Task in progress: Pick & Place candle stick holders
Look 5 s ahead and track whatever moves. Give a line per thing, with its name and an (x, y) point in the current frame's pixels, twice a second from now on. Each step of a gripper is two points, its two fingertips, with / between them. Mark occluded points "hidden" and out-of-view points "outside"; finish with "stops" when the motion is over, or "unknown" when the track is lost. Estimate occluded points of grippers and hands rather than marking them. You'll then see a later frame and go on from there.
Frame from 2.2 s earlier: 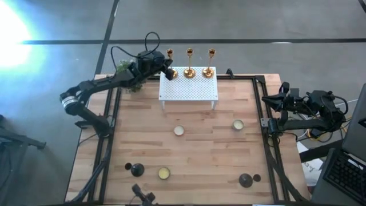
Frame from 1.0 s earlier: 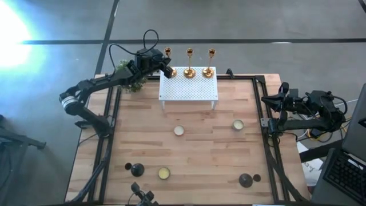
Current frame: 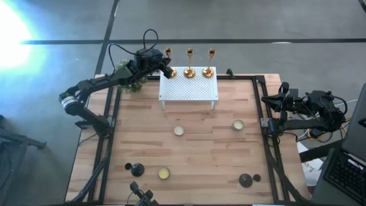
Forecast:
robot's left gripper: (170, 59)/(170, 59) (167, 58)/(170, 60) (164, 59)/(169, 63) (150, 63)/(155, 68) (144, 87)/(145, 94) (154, 116)/(152, 124) (156, 119)/(155, 126) (159, 114)/(157, 123) (154, 109)/(154, 118) (145, 111)/(145, 119) (144, 111)/(144, 119)
robot's right gripper: (261, 99)/(261, 99) (261, 99)/(261, 99) (261, 99)/(261, 99) (260, 99)/(261, 99) (259, 101)/(259, 100) (242, 120)/(242, 119) (234, 121)/(235, 118) (240, 123)/(245, 115) (237, 129)/(243, 120) (235, 130)/(242, 122) (234, 132)/(241, 124)

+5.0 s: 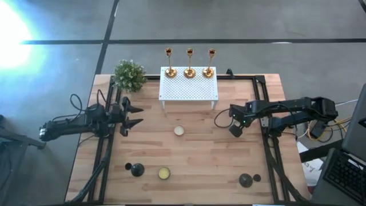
candle in grey tin: (238, 125) (237, 125) (237, 124) (236, 124) (237, 123) (236, 120) (226, 110) (210, 98) (201, 90) stops
robot's right gripper: (234, 132)/(241, 124) (229, 131)/(236, 124) (230, 132)/(236, 124) (230, 132)/(236, 124) (232, 130)/(237, 124) (233, 129)/(238, 121) (220, 117)/(224, 109) (207, 106)/(209, 97) (199, 99)/(201, 90) (197, 97)/(199, 89) (197, 98)/(200, 87)

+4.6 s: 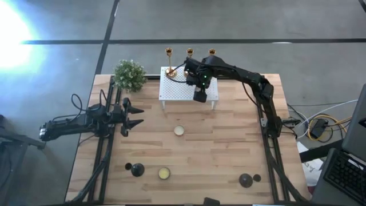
robot's left gripper: (145, 112)/(145, 120) (145, 112)/(145, 120) (145, 112)/(145, 120) (145, 112)/(145, 120) (145, 111)/(145, 118) (143, 108)/(143, 117) (155, 109)/(154, 118) (160, 112)/(160, 120) (171, 112)/(171, 120) (177, 112)/(177, 123) (180, 122)/(179, 131)
robot's right gripper: (197, 97)/(199, 88) (197, 98)/(200, 87) (199, 97)/(201, 86) (201, 97)/(202, 84) (211, 111)/(213, 97) (232, 121)/(233, 107) (241, 123)/(238, 107) (251, 121)/(248, 106) stops

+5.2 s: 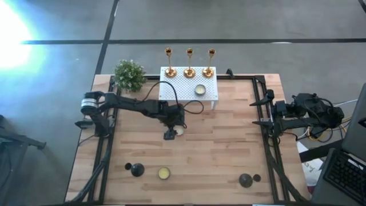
candle in pink tin: (179, 131) (180, 131) (180, 130) (180, 130) (180, 130) (179, 129) (179, 127) (180, 118) (181, 104) (182, 88) (184, 87)
robot's left gripper: (181, 123)/(180, 133) (183, 126)/(181, 135) (185, 124)/(185, 134) (184, 123)/(185, 135) (183, 126)/(184, 137) (184, 127)/(185, 137) (182, 126)/(183, 135) (182, 117)/(183, 127) (182, 91)/(184, 100) (183, 83)/(185, 92) (186, 81)/(188, 90)

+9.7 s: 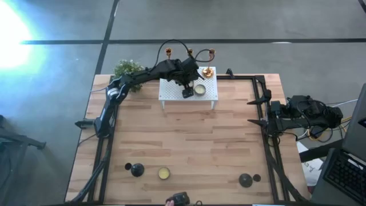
robot's left gripper: (188, 78)/(191, 88) (187, 76)/(191, 88) (186, 74)/(190, 87) (179, 78)/(182, 93) (163, 100)/(161, 117) (169, 132)/(166, 148) (164, 137)/(165, 152) (169, 142)/(170, 156) (165, 154)/(164, 169) (166, 165)/(165, 179) (168, 172)/(167, 186)

